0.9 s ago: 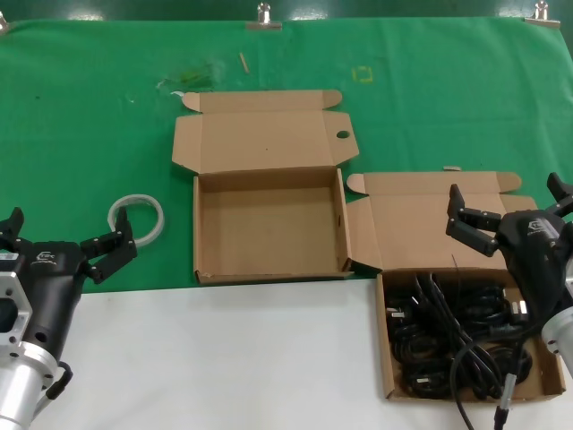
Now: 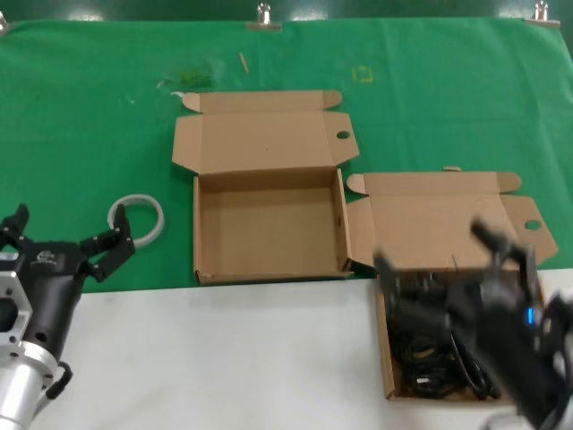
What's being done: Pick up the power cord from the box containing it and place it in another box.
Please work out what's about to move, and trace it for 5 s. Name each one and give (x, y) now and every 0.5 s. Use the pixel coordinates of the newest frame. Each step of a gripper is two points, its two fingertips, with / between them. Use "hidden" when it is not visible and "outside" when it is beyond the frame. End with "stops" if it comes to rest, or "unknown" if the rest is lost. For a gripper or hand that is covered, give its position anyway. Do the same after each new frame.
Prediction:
bundled black power cord: (457, 334) (457, 334) (457, 334) (457, 334) (465, 330) (460, 283) (348, 218) (274, 199) (264, 228) stops
robot's left gripper: (31, 209)/(122, 209) (43, 204)/(114, 205) (63, 199)/(98, 199) (76, 197)/(86, 197) (78, 197)/(84, 197) (78, 197)/(84, 197) (78, 197)/(84, 197) (78, 197)/(84, 197) (78, 197)/(84, 197) (78, 197)/(84, 197) (72, 198)/(90, 198)
robot's right gripper: (381, 257)/(474, 229) (425, 355)/(508, 336) (431, 348)/(501, 334) (440, 346)/(484, 338) (455, 342)/(475, 339) (447, 292)/(461, 287) (326, 186)/(339, 178) (268, 202)/(279, 192) (260, 188)/(282, 169) (281, 129)/(343, 91) (296, 123)/(377, 82)

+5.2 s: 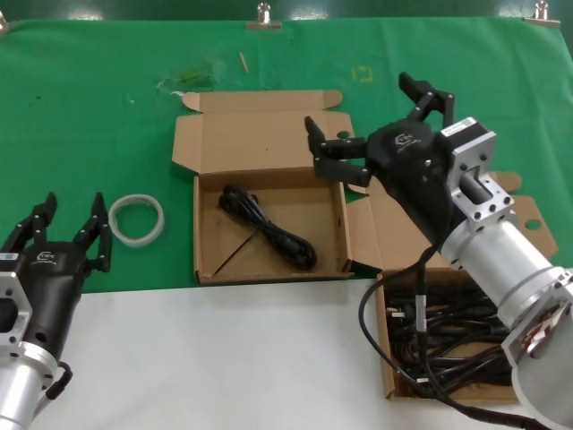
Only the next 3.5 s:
robot's left gripper: (66, 199)/(95, 199) (49, 202)/(110, 203) (32, 208)/(121, 208) (26, 211)/(125, 211) stops
robot's right gripper: (306, 122)/(395, 82) (342, 123)/(435, 91) (384, 137)/(478, 115) (429, 167)/(523, 153) (452, 186)/(545, 176) stops

